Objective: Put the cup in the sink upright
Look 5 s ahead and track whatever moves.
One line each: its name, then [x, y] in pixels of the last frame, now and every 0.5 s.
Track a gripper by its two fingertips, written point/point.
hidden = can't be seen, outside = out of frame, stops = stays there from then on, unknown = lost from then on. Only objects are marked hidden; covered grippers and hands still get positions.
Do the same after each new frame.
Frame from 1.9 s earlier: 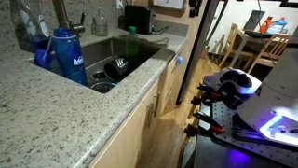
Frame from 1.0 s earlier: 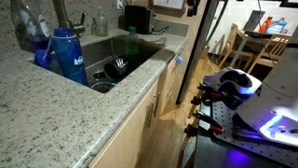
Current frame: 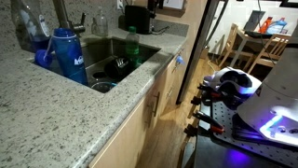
gripper: [160, 9]/[153, 17] [159, 11]/[152, 20] [153, 9]/[146, 20] [145, 14]/[140, 26] [136, 21]/[133, 36] [133, 29]/[132, 44] [134, 32]/[134, 46] [123, 33]/[123, 48] [116, 39]/[117, 55] [116, 47]/[118, 62] [116, 52]/[118, 67]

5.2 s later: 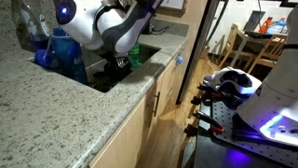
black cup with white logo: [117, 68] [117, 68] [117, 68] [117, 68] [119, 68] [121, 65] [122, 59] [117, 57] [114, 59] [116, 60] [119, 62]
gripper: [116, 54]/[117, 69] [112, 56]/[113, 72] [108, 60]/[108, 76] [111, 58]/[109, 74] [117, 57]/[115, 71] [122, 56]/[121, 62] [124, 48]/[124, 49] [122, 49]/[122, 50] [118, 51]/[117, 52] [122, 52]/[122, 53] [125, 55]/[125, 55]

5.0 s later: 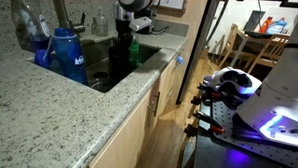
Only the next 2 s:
black cup with white logo: [119, 62] [125, 63] stops
gripper: [125, 55]/[125, 55] [131, 55]/[130, 55] [132, 55]/[131, 55] [134, 56]/[130, 58] [136, 51]/[128, 56]

